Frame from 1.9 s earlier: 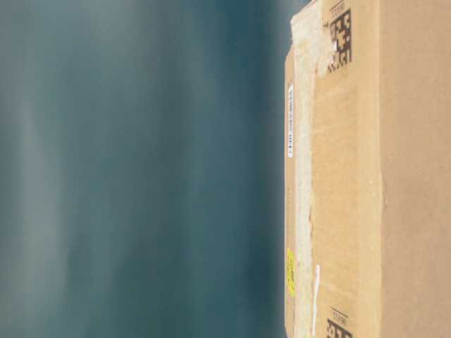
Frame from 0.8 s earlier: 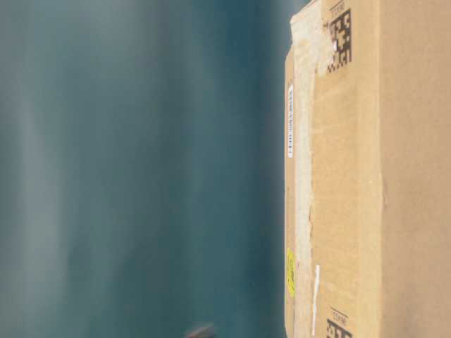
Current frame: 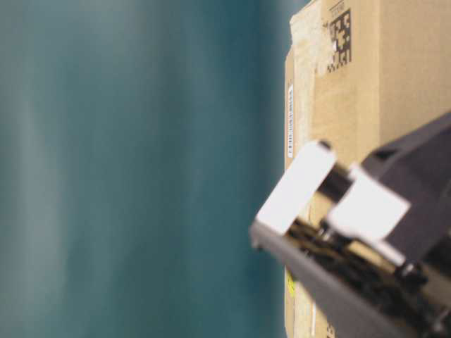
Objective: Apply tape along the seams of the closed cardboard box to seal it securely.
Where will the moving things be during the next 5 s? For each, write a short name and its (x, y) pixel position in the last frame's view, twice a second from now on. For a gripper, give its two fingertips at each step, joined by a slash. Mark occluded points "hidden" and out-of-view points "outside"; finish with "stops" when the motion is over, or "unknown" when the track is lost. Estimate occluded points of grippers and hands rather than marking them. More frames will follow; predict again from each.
brown tape strip: hidden hidden hidden hidden (248, 112) (253, 116) (261, 130) (274, 154) (287, 173) (295, 183) (295, 183)
left gripper: outside outside outside (442, 85)/(449, 107) (199, 135)/(211, 140) (205, 147)/(214, 152) (226, 171)/(234, 177) (258, 200)/(264, 209) (276, 217)/(281, 227) (287, 227)/(291, 238) (289, 227)/(293, 238)
right gripper: outside outside outside outside outside outside outside outside outside (124, 59)/(133, 57) (162, 144)/(172, 141)

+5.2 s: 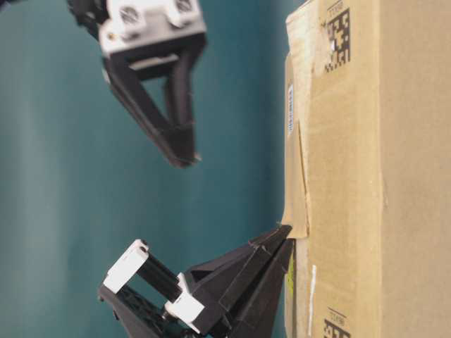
brown tape strip: (296, 183) (300, 185) (305, 188) (306, 190) (312, 197) (312, 197) (316, 199) (310, 199) (304, 199) (302, 199) (308, 197)
left gripper: (290, 227)/(293, 239) (296, 227)/(300, 239) (301, 229)/(304, 240) (298, 228)/(306, 244) (267, 203)/(315, 253) (269, 203)/(316, 252) (272, 211)/(316, 258) (230, 219)/(263, 249) (188, 226)/(209, 240) (208, 216)/(220, 221) (266, 204)/(274, 207)
right gripper: (179, 166)/(190, 163) (272, 194)/(288, 195) (290, 195)/(305, 197) (294, 196)/(308, 197) (302, 191)/(316, 192) (302, 188)/(315, 190) (303, 187)/(316, 189) (258, 177)/(269, 177) (214, 167)/(222, 165) (214, 188)/(221, 185) (259, 204)/(267, 201)

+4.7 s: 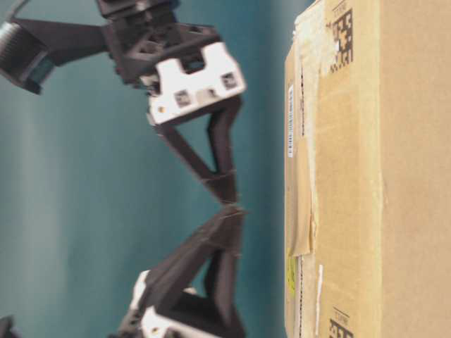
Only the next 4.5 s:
brown tape strip: (302, 199) (313, 197) (315, 196) (310, 197) (307, 198) (321, 197) (325, 198) (323, 198) (313, 198) (308, 199)
left gripper: (233, 207)/(242, 211) (289, 202)/(295, 205) (301, 203)/(307, 207) (281, 210)/(288, 214) (284, 203)/(294, 208) (315, 201)/(326, 205) (324, 230)/(333, 234) (321, 258)/(328, 263) (228, 301)/(237, 305) outside
right gripper: (227, 204)/(234, 202) (281, 204)/(290, 201) (287, 195)/(295, 191) (258, 180)/(265, 177) (254, 193)/(262, 190) (292, 216)/(304, 211) (316, 194)/(325, 190) (319, 155)/(326, 151) (209, 97)/(217, 95) outside

